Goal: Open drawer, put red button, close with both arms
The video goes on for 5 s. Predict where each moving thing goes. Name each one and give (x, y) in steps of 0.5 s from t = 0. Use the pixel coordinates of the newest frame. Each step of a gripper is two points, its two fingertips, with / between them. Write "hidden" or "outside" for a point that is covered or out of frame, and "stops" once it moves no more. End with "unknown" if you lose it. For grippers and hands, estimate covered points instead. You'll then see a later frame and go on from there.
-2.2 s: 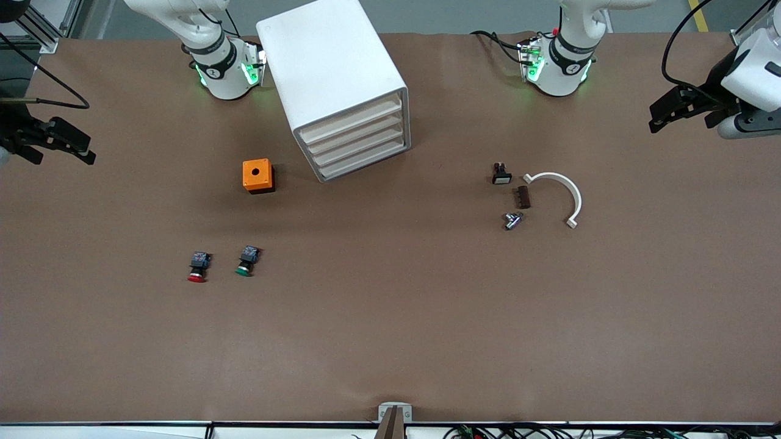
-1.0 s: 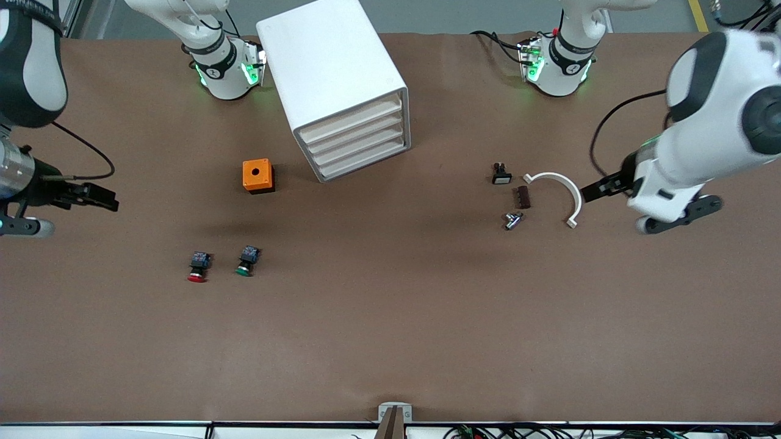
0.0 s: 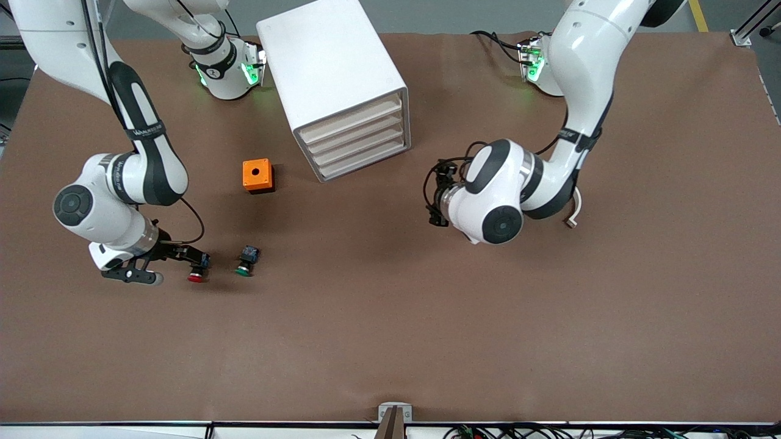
red push button: (199, 267) (199, 267) (199, 267) (189, 261) (187, 245) (217, 227) (247, 209) (302, 200) (351, 198) (371, 198) (375, 198)
white cabinet drawer: (337, 101) (337, 101) (337, 101) (337, 101) (342, 111) (355, 136) (369, 161) stops
robot's left gripper: (427, 204)/(432, 170) (389, 183)/(385, 155) (364, 158)/(359, 143) (357, 145)/(351, 133) (351, 134)/(349, 131) (369, 171)/(368, 168) (387, 205)/(386, 201) (401, 233)/(394, 211) (463, 281)/(454, 252) (501, 280)/(495, 246) (483, 277)/(491, 242)
robot's right gripper: (166, 257)/(197, 261) (175, 260)/(206, 265) (190, 262)/(207, 265) (190, 259)/(202, 263) (156, 228)/(170, 235) (174, 210)/(187, 221) (246, 195)/(257, 208) (310, 185)/(319, 198) (358, 187)/(366, 199) (375, 183)/(383, 198) (357, 179)/(379, 207)

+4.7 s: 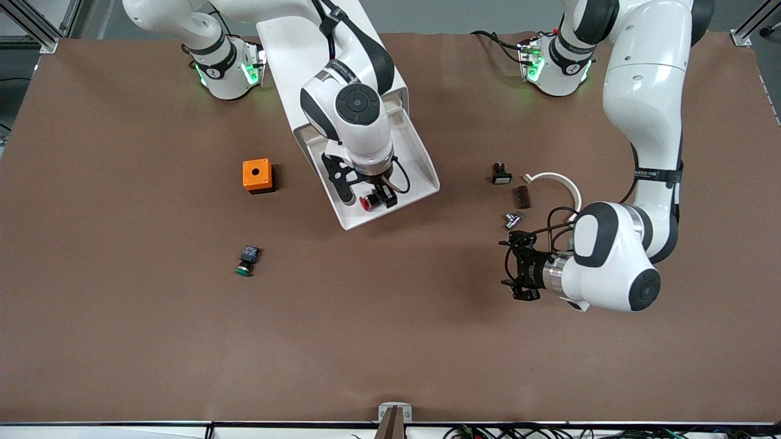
red push button: (375, 199) (376, 198) (376, 198) (365, 179) hidden hidden hidden hidden hidden hidden hidden
white cabinet drawer: (371, 166) (371, 166) (371, 166) (361, 148) (344, 116) (337, 101) stops
robot's left gripper: (503, 279)/(500, 244) (466, 274)/(479, 242) (408, 239)/(433, 216) (379, 211)/(406, 193) (352, 181)/(378, 164) (343, 162)/(368, 144) (366, 196)/(389, 174) (459, 253)/(485, 227) (547, 245)/(580, 219) (602, 232)/(641, 210) (634, 198)/(679, 182)
robot's right gripper: (376, 179)/(387, 201) (330, 186)/(358, 210) (210, 200)/(252, 211) (124, 200)/(169, 200) (76, 192)/(122, 192) (75, 193)/(121, 193) (71, 194)/(118, 194) (66, 185)/(112, 184) (45, 170)/(92, 171) (51, 168)/(97, 166) (46, 166)/(94, 164)

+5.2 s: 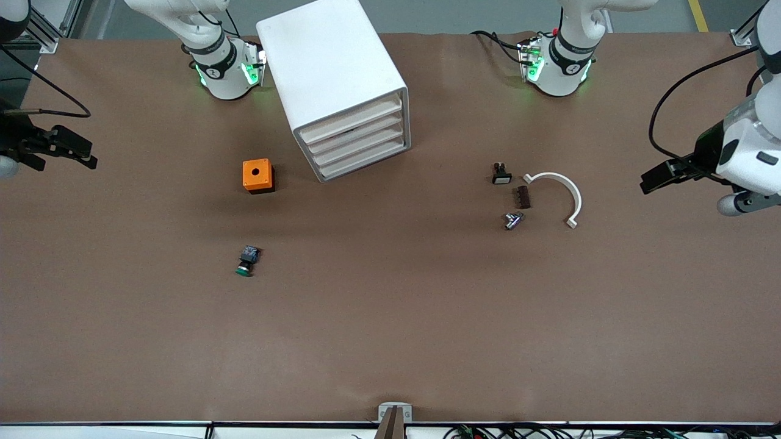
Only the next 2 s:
robot's left gripper: (644, 190)/(690, 177) (662, 178)/(710, 170) (653, 162)/(702, 155) (639, 150)/(689, 145) (641, 141)/(693, 138)

